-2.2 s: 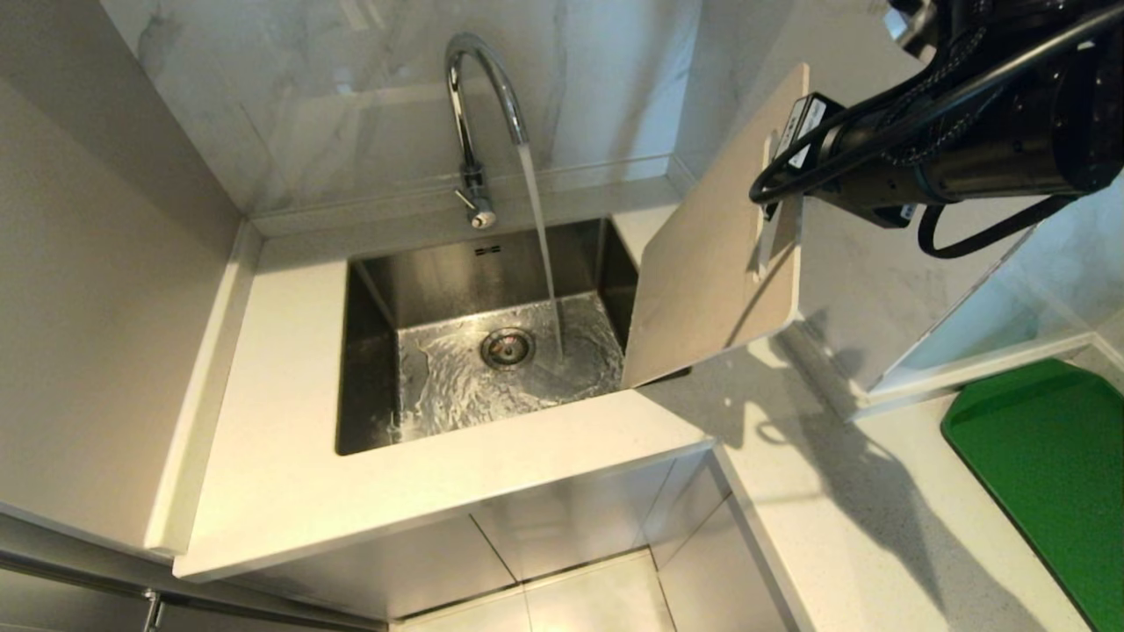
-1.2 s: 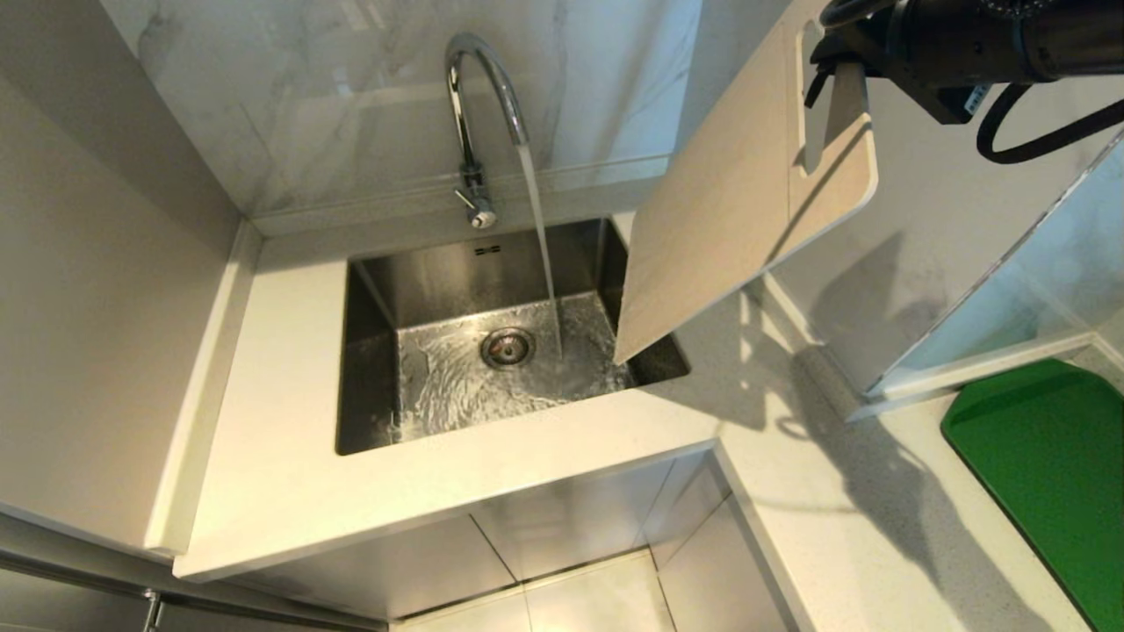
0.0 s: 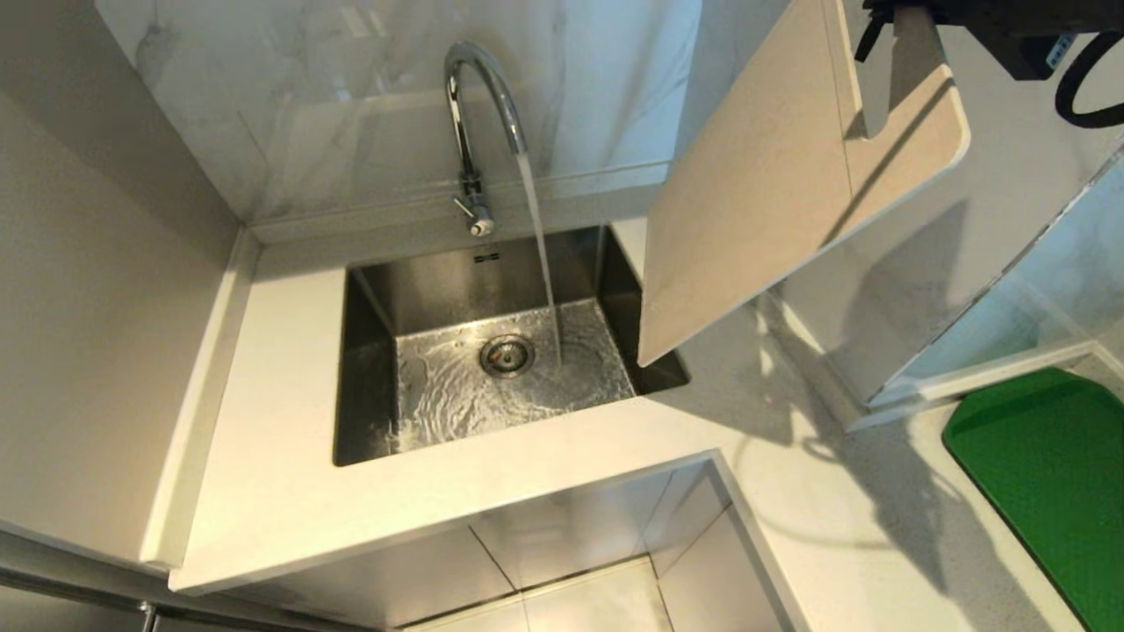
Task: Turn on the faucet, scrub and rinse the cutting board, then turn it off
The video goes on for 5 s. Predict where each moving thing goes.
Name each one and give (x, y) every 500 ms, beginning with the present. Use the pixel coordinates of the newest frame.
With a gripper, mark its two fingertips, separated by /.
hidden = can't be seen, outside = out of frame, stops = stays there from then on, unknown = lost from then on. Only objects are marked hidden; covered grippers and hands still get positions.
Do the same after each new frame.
beige cutting board: (782, 163) (777, 169) (772, 172) (754, 180) (679, 216) (619, 267) (573, 305) (584, 310) (642, 298) (716, 281) (742, 290)
robot's right gripper: (869, 3)/(875, 7) (863, 8)/(869, 13) (861, 11)/(867, 15) (847, 24)/(852, 29) (759, 94)/(763, 100) (698, 160)/(701, 165) (655, 203)/(658, 207) (642, 217)/(645, 222) (708, 180)/(713, 184) (773, 161)/(779, 166) (789, 174)/(796, 178)

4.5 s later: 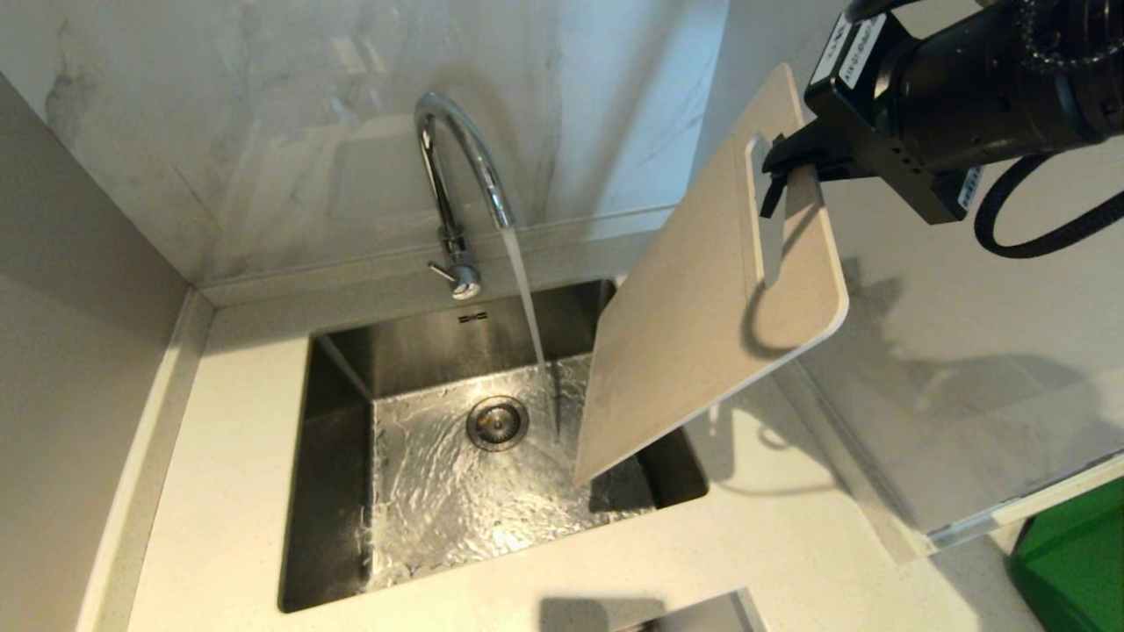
beige cutting board: (715, 281) (740, 289) (760, 294) (765, 290) (760, 282) (762, 279) (768, 279) (768, 274) (772, 268) (778, 260) (790, 255)
yellow and green sponge: hidden hidden hidden hidden hidden (375, 264) (554, 253) (650, 278) (675, 328) (642, 405) (622, 380)
robot's left gripper: outside outside outside outside (146, 370)/(146, 372) (417, 290)/(418, 291) (588, 283)/(590, 283) (678, 303)/(680, 303) (693, 345)/(695, 346) (663, 425)/(665, 425) (617, 444)/(618, 445)
robot's right gripper: (770, 160)/(776, 164) (789, 174)/(796, 178) (791, 167)/(798, 170) (805, 154)/(812, 157) (810, 148)/(817, 152) (802, 143)/(809, 147) (811, 136)/(817, 140) (810, 133)/(817, 137) (815, 124)/(821, 129) (823, 115)/(829, 120) (827, 112)/(833, 117)

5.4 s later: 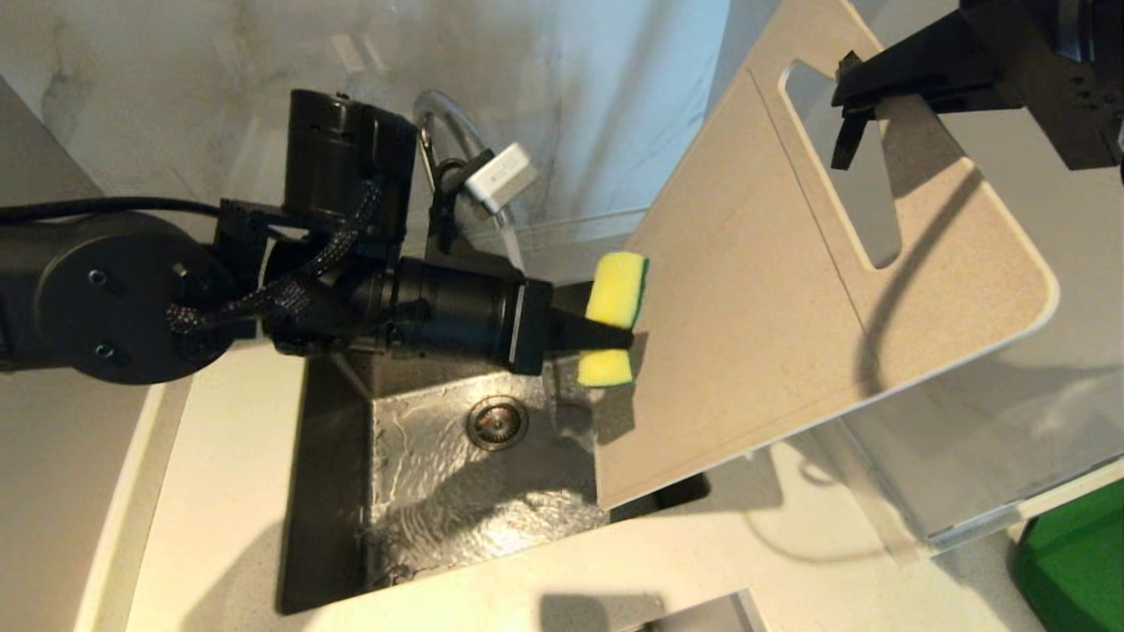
beige cutting board: (803, 251) (834, 248) (855, 251) (832, 256) (822, 273) (815, 289) (800, 305) (784, 314) (767, 314) stops
yellow and green sponge: (613, 320) (664, 295) (659, 349) (585, 410) (526, 383) (477, 326) (412, 286) (287, 252) (88, 312) (29, 454) (9, 571)
robot's left gripper: (633, 347)/(635, 348) (680, 319)/(682, 319) (672, 369)/(674, 369) (597, 437)/(598, 438) (539, 399)/(541, 400) (502, 350)/(503, 350) (438, 311)/(440, 312) (316, 268)/(317, 268) (126, 332)/(129, 331) (58, 460)/(61, 461) (41, 597)/(45, 598)
robot's right gripper: (840, 91)/(846, 97) (870, 71)/(876, 77) (876, 62)/(882, 68) (868, 66)/(875, 72) (853, 102)/(859, 108) (846, 115)/(852, 121) (828, 138)/(835, 143) (812, 154)/(818, 159) (793, 154)/(800, 159) (792, 150)/(799, 155) (794, 145)/(801, 150)

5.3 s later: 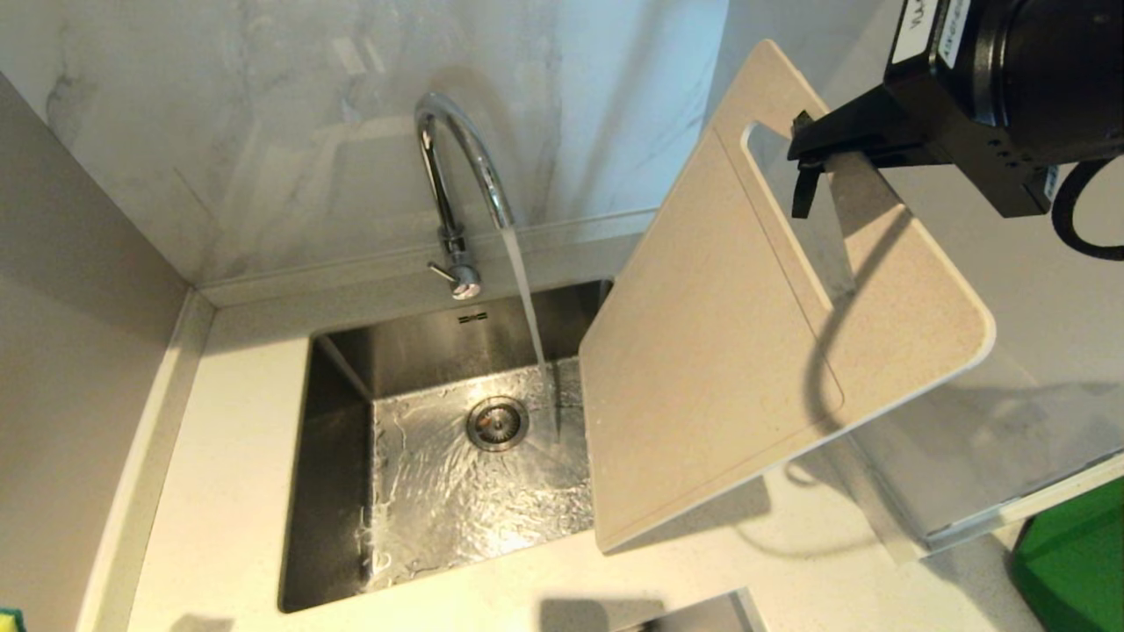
beige cutting board: (766, 305) (764, 300) (766, 293) (756, 283) (755, 276) (788, 270) (829, 291) (854, 347) (875, 401) (894, 455) (913, 509)
robot's right gripper: (796, 144)/(802, 149) (794, 140)/(800, 145) (796, 131)/(803, 136) (790, 118)/(796, 123) (791, 116)/(797, 121) (832, 105)/(838, 111) (880, 117)/(886, 123) (911, 170)/(917, 177) (948, 182)/(955, 189) (964, 348)/(972, 351) (976, 381)/(984, 384)

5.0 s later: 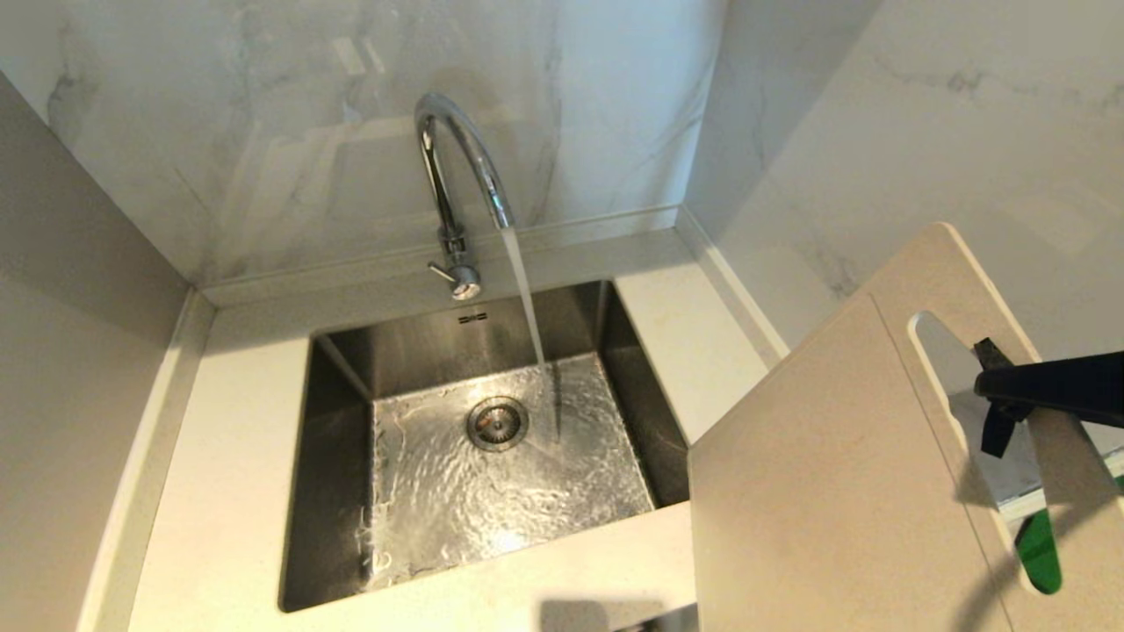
beige cutting board: (913, 509) (830, 521) (775, 531) (727, 540) (684, 547) (677, 539) (669, 532) (673, 533) (673, 531) (664, 524) (657, 518)
robot's right gripper: (976, 381)/(984, 384) (946, 448)/(954, 449) (943, 491)/(956, 491) (893, 502)/(906, 503) (869, 535)/(882, 536) (854, 536)/(867, 539) (834, 521)/(846, 524) (831, 530)/(842, 533) (832, 522)/(842, 525) (820, 517)/(830, 520) (820, 519)/(841, 526)

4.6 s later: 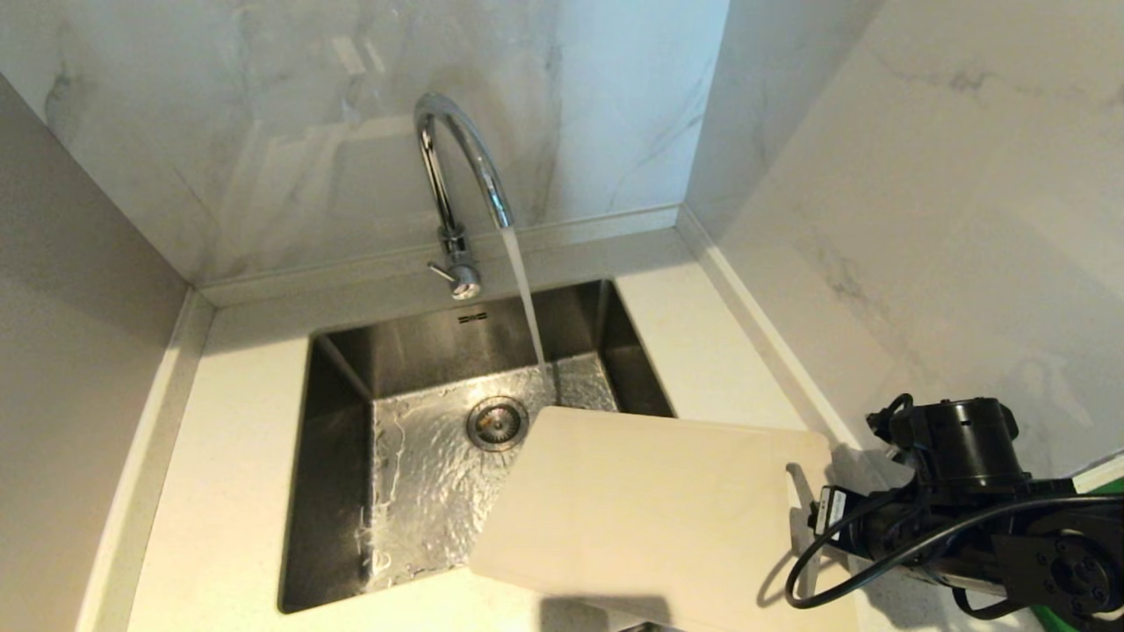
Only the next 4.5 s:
robot's right gripper: (820, 518)/(829, 521) (817, 517)/(850, 528) (807, 507)/(875, 530) (807, 502)/(894, 520) (854, 514)/(903, 520) (996, 492)/(999, 493) (1065, 532)/(1069, 532) (1001, 611)/(1005, 610) outside outside

